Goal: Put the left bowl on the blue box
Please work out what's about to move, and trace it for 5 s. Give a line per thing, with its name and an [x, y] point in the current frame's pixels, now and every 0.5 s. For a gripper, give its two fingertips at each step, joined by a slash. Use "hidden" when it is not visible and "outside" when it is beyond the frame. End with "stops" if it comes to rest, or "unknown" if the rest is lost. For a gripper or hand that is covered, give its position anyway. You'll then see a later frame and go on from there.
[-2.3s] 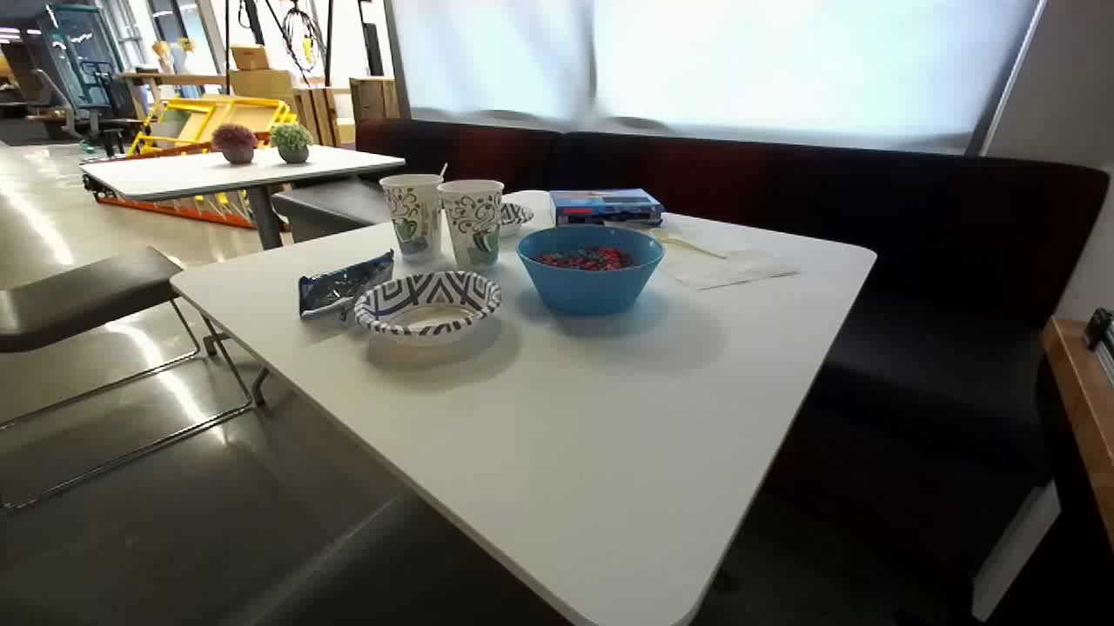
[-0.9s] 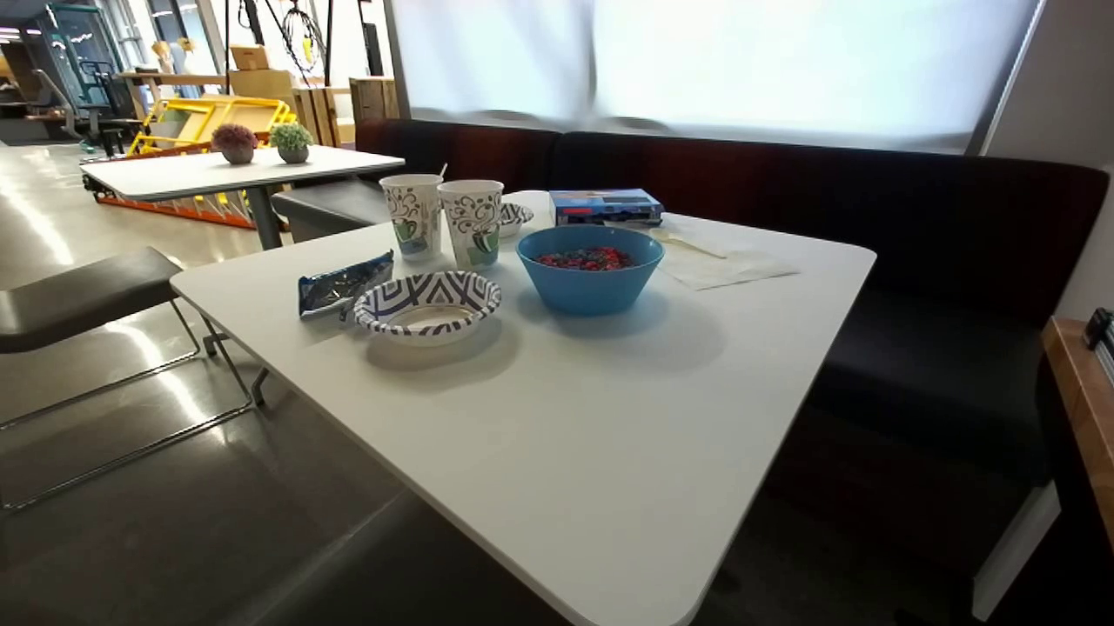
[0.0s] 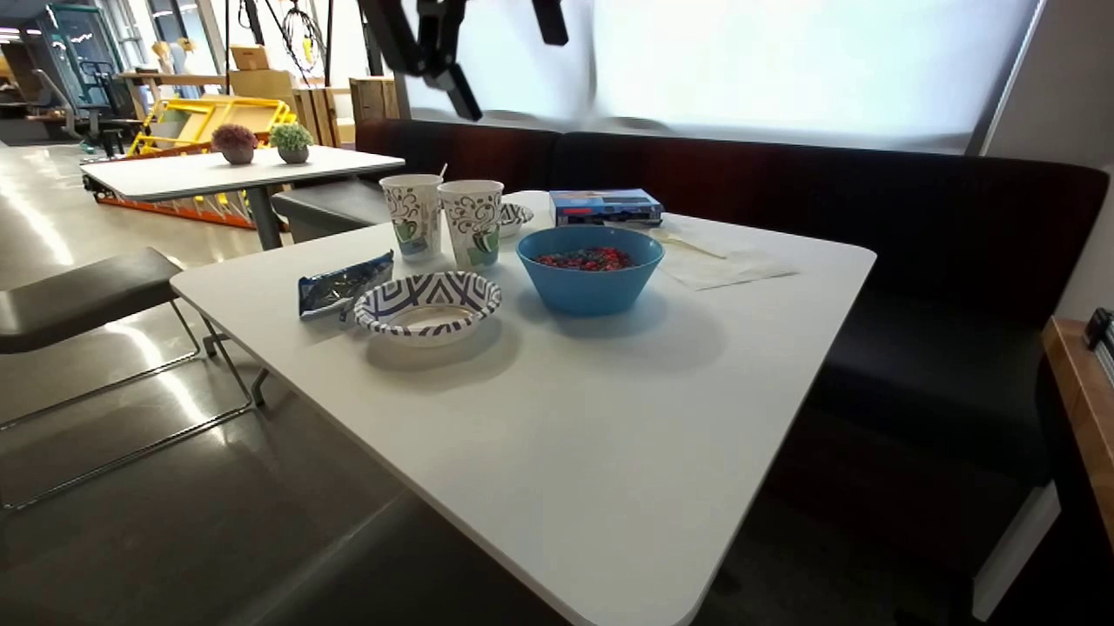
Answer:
gripper: [551, 42]/[474, 111] [500, 130]/[436, 215] [490, 136]/[426, 220] [486, 138]/[423, 222] [448, 185]/[388, 267] [408, 235]/[344, 308] [408, 267]/[350, 334] [415, 287]/[365, 348] [415, 299]/[379, 343] [412, 315]/[397, 333] [408, 323]/[401, 331]

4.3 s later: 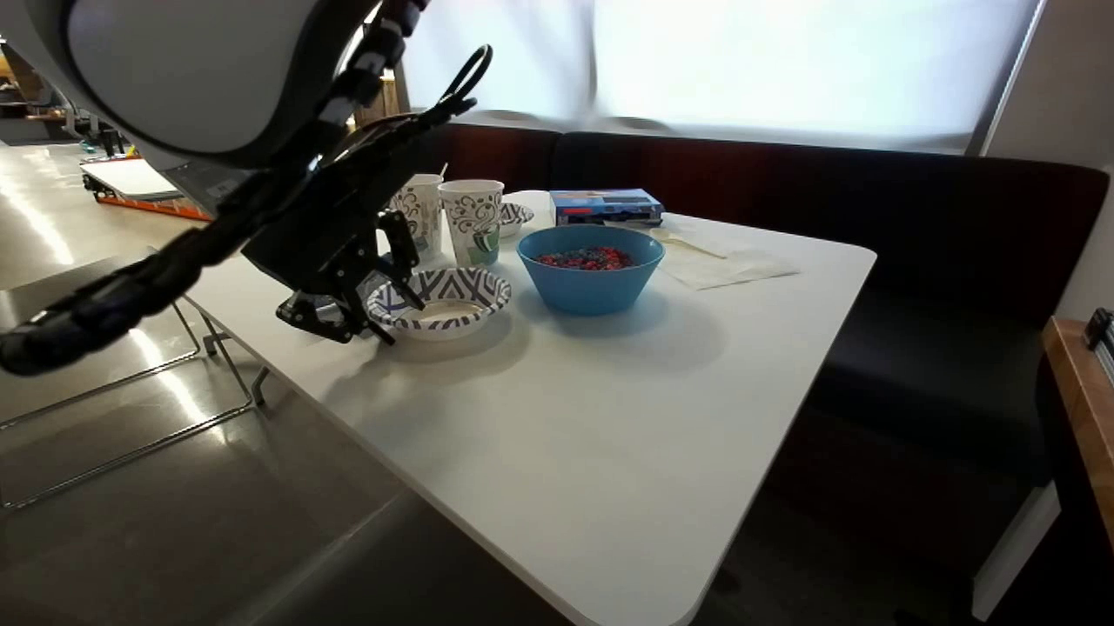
patterned paper bowl: [439, 303] [437, 292] [436, 282] [440, 241] [480, 202] [485, 197] [497, 170] [523, 154] [533, 150] [519, 151] [518, 156]
gripper: [416, 305]/[389, 337] [409, 322]/[401, 331] [401, 323]/[398, 328] [400, 275]/[396, 280] [441, 233]/[438, 239] [447, 229]/[443, 235] [458, 183]/[455, 186] [498, 163]/[495, 164] [499, 156]/[496, 157] [485, 154]/[482, 155] [475, 155]/[471, 156]

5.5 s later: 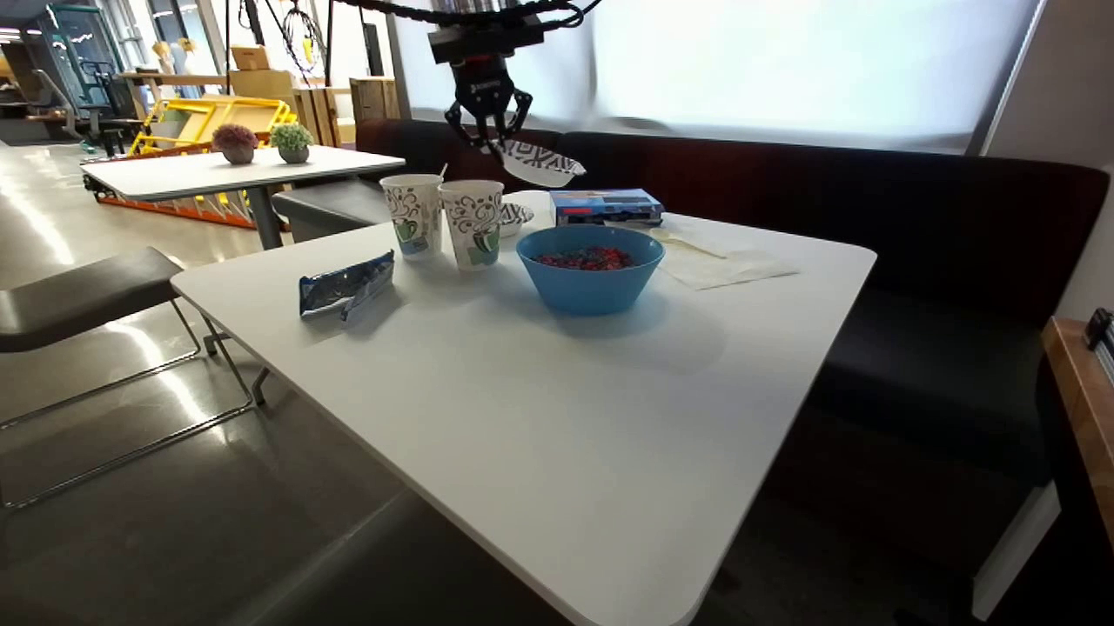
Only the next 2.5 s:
patterned paper bowl: [536, 163] [564, 171] [581, 170] [595, 166] [600, 180] [602, 186]
gripper: [506, 165]/[502, 166] [539, 177]/[536, 178] [546, 177]/[543, 178] [567, 172]/[564, 173] [578, 190]/[573, 194] [600, 143]/[573, 164]

